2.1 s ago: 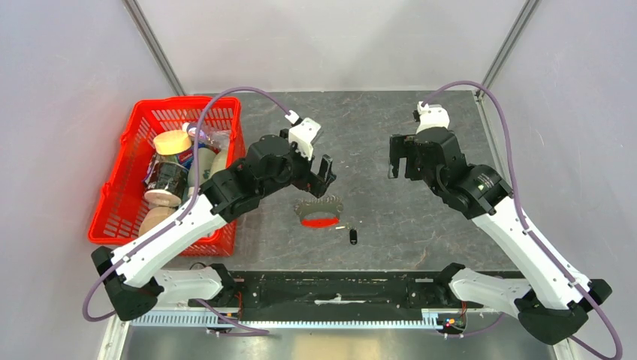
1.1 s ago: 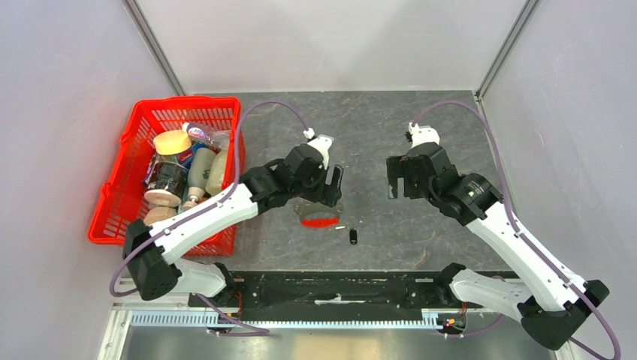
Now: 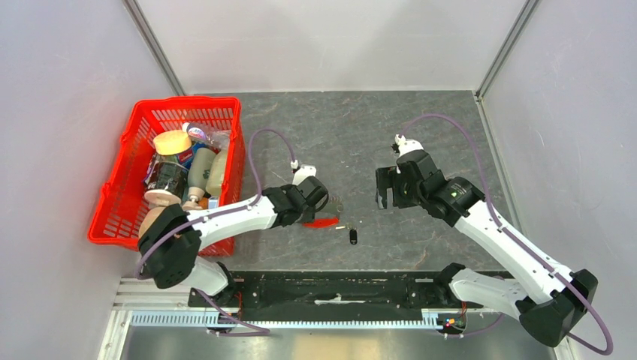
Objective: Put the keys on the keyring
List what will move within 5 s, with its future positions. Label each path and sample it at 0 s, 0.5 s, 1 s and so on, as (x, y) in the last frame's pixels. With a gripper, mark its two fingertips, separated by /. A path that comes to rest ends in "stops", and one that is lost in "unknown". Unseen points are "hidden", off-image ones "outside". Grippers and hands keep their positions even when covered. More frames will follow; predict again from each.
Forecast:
metal keyring holder with red handle: (320, 212) (320, 212) (320, 212) (320, 212) (320, 212) (320, 212) (320, 212) (320, 212) (319, 212) (323, 211) (336, 208)
robot's left gripper: (299, 213)/(309, 214) (306, 209)/(313, 210) (331, 212)/(338, 213) (334, 211)/(346, 211) (334, 207)/(344, 207) (334, 205)/(343, 205) (336, 204)/(342, 204) (338, 205)/(342, 205) (340, 206)/(340, 206) (342, 203)/(342, 203) (348, 195)/(348, 195)
robot's right gripper: (378, 198)/(406, 193) (376, 198)/(403, 194) (375, 201)/(401, 197) (375, 202)/(401, 197) (375, 203)/(401, 198) (375, 203)/(401, 198) (374, 204)/(400, 199) (374, 204)/(400, 199) (374, 204)/(400, 199) (373, 205)/(398, 200) (369, 207)/(392, 200)

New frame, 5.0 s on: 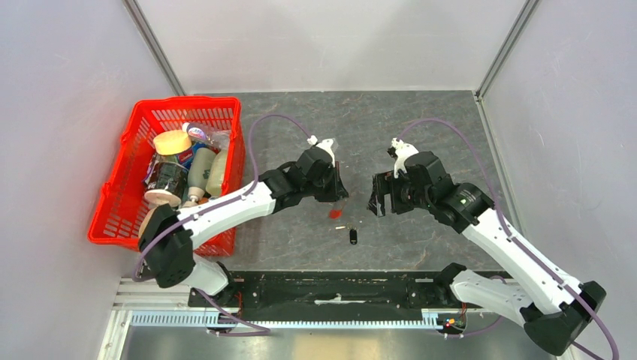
metal keyring holder with red handle: (337, 208) (341, 217) (342, 208) (343, 212) (347, 231) (342, 238) (336, 248) (336, 249) (336, 249) (335, 245) (330, 231)
robot's left gripper: (348, 195)/(348, 195) (346, 196)/(346, 196) (347, 200)/(347, 200) (350, 204)/(350, 204) (352, 203)/(352, 203) (353, 202)/(353, 202) (340, 213)/(340, 213) (328, 238)/(331, 238) (330, 240)/(334, 240) (329, 237)/(334, 236) (326, 211)/(330, 209)
robot's right gripper: (368, 206)/(391, 199) (361, 216)/(376, 202) (358, 216)/(370, 199) (359, 219)/(369, 200) (360, 222)/(368, 204) (357, 218)/(364, 201) (352, 219)/(364, 205) (355, 235)/(370, 228) stops

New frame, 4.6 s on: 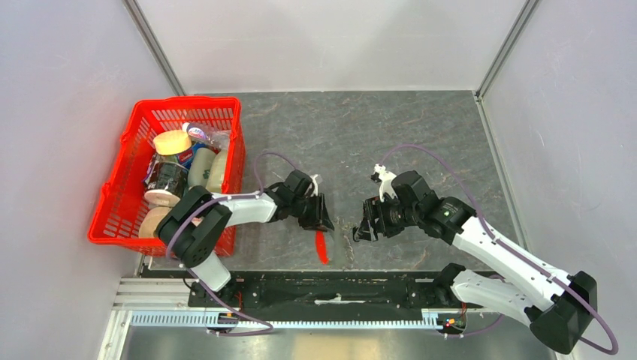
metal keyring holder with red handle: (334, 244) (328, 226) (325, 222) (320, 223) stops
robot's left gripper: (328, 228)/(333, 227) (325, 209)/(329, 207) (317, 210)/(321, 209) (312, 218)/(317, 215) stops
robot's right gripper: (356, 236)/(372, 230) (358, 237)/(374, 231) (341, 252)/(356, 247) (332, 245)/(346, 244) (333, 242)/(343, 240) (331, 242)/(340, 238) (330, 243)/(339, 240) (331, 241)/(340, 239) (333, 240)/(340, 238) (333, 241)/(339, 240) (333, 243)/(337, 242)

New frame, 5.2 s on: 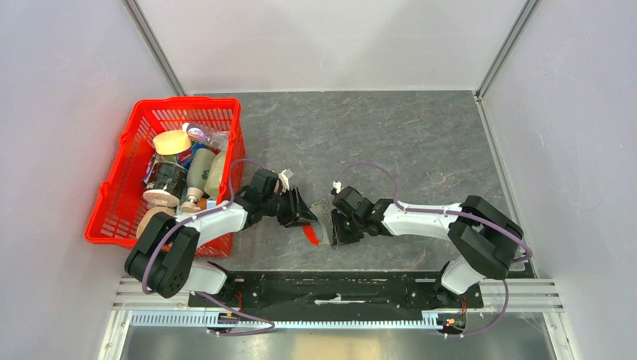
metal keyring holder with red handle: (318, 224) (318, 224) (317, 224) (312, 222) (299, 239) (301, 231) (303, 225) (307, 219) (310, 214) (316, 225) (321, 236)
robot's left gripper: (311, 222)/(316, 219) (311, 222)/(316, 219) (317, 218)/(322, 217) (312, 212)/(315, 214) (302, 214)/(304, 219) (295, 227)/(294, 235) (294, 238)/(293, 244) (301, 230)/(302, 234) (302, 217)/(303, 220) stops
robot's right gripper: (334, 244)/(337, 243) (336, 243)/(336, 243) (332, 237)/(332, 237) (324, 224)/(324, 224) (309, 219)/(309, 219) (308, 212)/(308, 212) (313, 205)/(313, 205) (304, 193)/(304, 193) (319, 206)/(319, 206) (322, 216)/(322, 216) (324, 225)/(324, 225)

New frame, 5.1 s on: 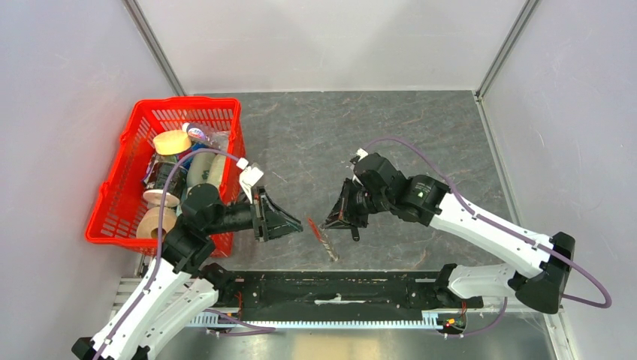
metal keyring holder with red handle: (322, 240) (310, 231) (299, 225) (306, 220) (310, 217) (310, 223) (312, 228) (305, 221) (298, 220) (299, 223) (300, 228)
robot's left gripper: (301, 223)/(303, 226) (299, 230)/(300, 235) (300, 233)/(300, 238) (298, 230)/(297, 237) (288, 219)/(286, 239) (287, 202)/(289, 231) (298, 193)/(300, 213) (296, 211)/(296, 226) (297, 212)/(296, 230) (297, 212)/(296, 230) (299, 213)/(298, 223)
robot's right gripper: (323, 225)/(323, 225) (317, 229)/(317, 229) (302, 221)/(302, 221) (302, 209)/(302, 209) (315, 210)/(315, 210) (314, 217)/(314, 217) (305, 217)/(305, 217) (303, 216)/(303, 216) (301, 217)/(301, 217) stops

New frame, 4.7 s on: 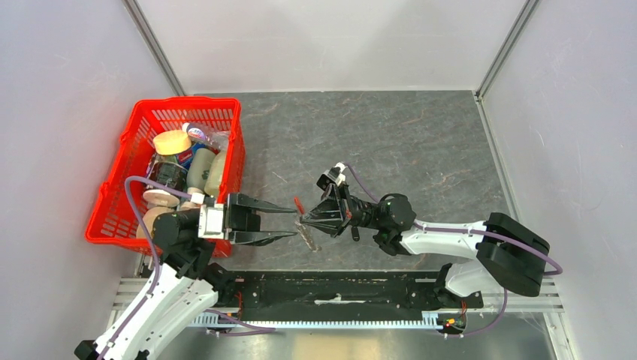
metal keyring holder with red handle: (305, 225) (297, 230) (295, 232) (292, 247) (287, 260) (283, 262) (283, 262) (283, 262) (283, 262) (283, 262) (296, 245)
robot's left gripper: (297, 212)/(296, 230) (298, 216)/(298, 221) (297, 219)/(297, 219) (290, 226)/(290, 226) (288, 222)/(288, 222) (285, 210)/(285, 210) (268, 208)/(276, 218) (261, 203)/(278, 219) (249, 203)/(268, 218) stops
robot's right gripper: (300, 219)/(300, 219) (299, 221)/(299, 221) (299, 223)/(299, 223) (304, 211)/(296, 222) (313, 194)/(305, 205) (315, 218)/(321, 225) (320, 257)/(335, 256) (305, 261)/(321, 256) (280, 251)/(296, 246) (275, 257)/(290, 253) (300, 222)/(314, 225)

